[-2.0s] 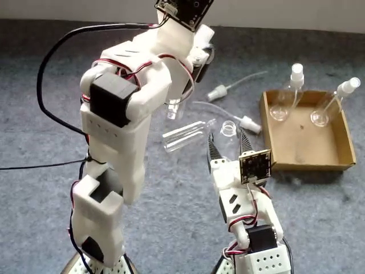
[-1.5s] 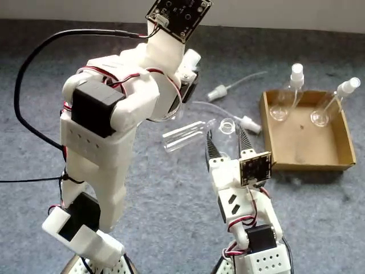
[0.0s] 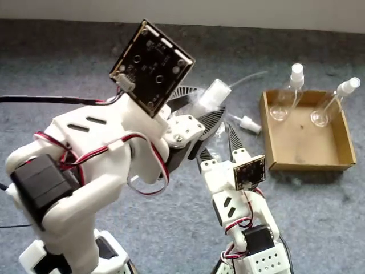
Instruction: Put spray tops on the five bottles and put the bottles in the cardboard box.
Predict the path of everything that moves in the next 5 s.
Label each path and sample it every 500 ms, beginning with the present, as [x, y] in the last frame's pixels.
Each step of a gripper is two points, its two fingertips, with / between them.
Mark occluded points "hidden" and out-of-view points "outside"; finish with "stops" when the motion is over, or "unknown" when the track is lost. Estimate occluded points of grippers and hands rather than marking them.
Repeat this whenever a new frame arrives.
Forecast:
white spray top: [209, 100] [210, 88] [211, 75] [211, 64] [208, 59] [208, 62] [198, 58] [193, 59] [199, 80] [208, 107] [208, 111]
clear plastic bottle: [216, 144] [216, 144] [216, 144] [216, 144] [216, 144] [216, 144] [211, 145] [208, 146] stops
left gripper: [201, 90]/[224, 107] [202, 77]/[225, 92] [203, 64]/[225, 77] [203, 53]/[225, 64] [199, 49]/[223, 56] [200, 53]/[223, 58] [188, 49]/[213, 52] [183, 50]/[207, 53] [190, 73]/[212, 76] [197, 103]/[219, 106] [199, 106]/[220, 110]
right gripper: [198, 131]/[228, 123] [198, 131]/[228, 123] [198, 131]/[228, 123] [198, 131]/[228, 123] [198, 131]/[228, 123] [198, 131]/[228, 123] [193, 132]/[222, 124] [190, 134]/[219, 124] stops

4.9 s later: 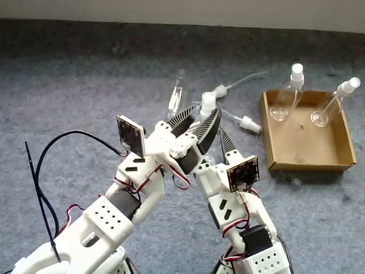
white spray top: [208, 110] [209, 118] [206, 123] [208, 123] [210, 122] [212, 123] [212, 124] stops
left gripper: [198, 104]/[220, 108] [202, 111]/[221, 119] [197, 116]/[218, 123] [199, 116]/[220, 123] [202, 115]/[222, 123] [204, 115]/[223, 124] [204, 116]/[224, 124] [203, 115]/[228, 128] [202, 115]/[231, 130] [201, 113]/[238, 140] [196, 119]/[235, 152]

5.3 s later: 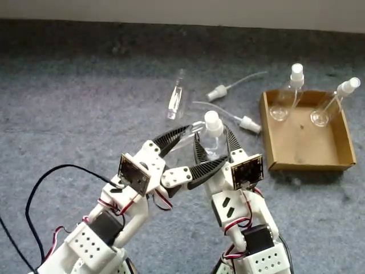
white spray top: [214, 126] [214, 127] [214, 127] [220, 126] [236, 123] [260, 121] [285, 118] [291, 117] [295, 118] [304, 110] [315, 99]
clear plastic bottle: [213, 145] [213, 145] [213, 145] [218, 143] [234, 141] [259, 139] [283, 137] [288, 136] [293, 138] [299, 130] [307, 119]
left gripper: [190, 125]/[228, 157] [152, 126]/[179, 144] [111, 130]/[125, 132] [101, 150]/[110, 149] [106, 163]/[115, 162] [105, 166]/[115, 165] [106, 167]/[116, 167] stops
right gripper: [196, 132]/[226, 125] [197, 132]/[226, 125] [197, 132]/[226, 125] [203, 130]/[232, 124] [218, 126]/[249, 123] [244, 122]/[276, 120] [269, 119]/[301, 118] [275, 116]/[309, 116] [279, 116]/[314, 116] [286, 110]/[320, 114] [293, 103]/[326, 109]

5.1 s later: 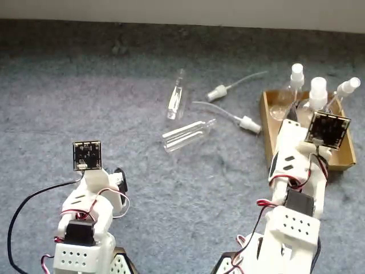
white spray top: [317, 97] [318, 97] [316, 97] [311, 97] [306, 97] [304, 96] [302, 96] [300, 101] [300, 107] stops
clear plastic bottle: [308, 116] [308, 114] [306, 114] [302, 115] [299, 116] [296, 116] [294, 115] [292, 119] [290, 124] stops
right gripper: [295, 101]/[327, 108] [296, 99]/[326, 107] [295, 99]/[323, 106] [293, 100]/[320, 106] [290, 102]/[316, 107] [288, 101]/[314, 107] [286, 100]/[312, 107] [284, 103]/[310, 109] [281, 107]/[309, 113] [279, 109]/[313, 116] [280, 112]/[319, 121]

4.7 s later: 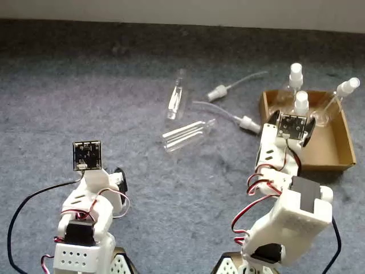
clear plastic bottle: [188, 135] [188, 135] [188, 135] [188, 135] [188, 135] [188, 135] [188, 135] [188, 138] [189, 143] [192, 150] [206, 176]
right gripper: [279, 110]/[314, 117] [280, 114]/[322, 124] [282, 116]/[326, 127] [281, 125]/[330, 135] [260, 132]/[314, 137] [213, 137]/[259, 140] [190, 129]/[226, 128] [171, 133]/[205, 135] [169, 142]/[202, 148] [177, 154]/[207, 158] [197, 183]/[225, 175]

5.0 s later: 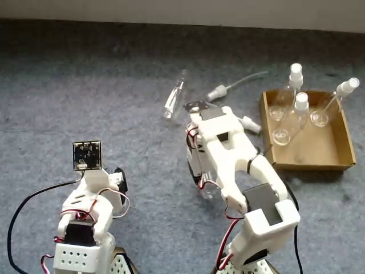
clear plastic bottle: [206, 176] [215, 192] [217, 194] [214, 188] [212, 185] [212, 184] hidden hidden hidden hidden [268, 137]
right gripper: [197, 183]/[225, 175] [209, 201]/[233, 188] [213, 200]/[233, 188] [208, 194]/[229, 182] [203, 188]/[225, 177] [200, 186]/[223, 175] [205, 181]/[229, 171] [211, 177]/[237, 166] [218, 172]/[244, 162] [231, 140]/[265, 142] [249, 129]/[285, 132]

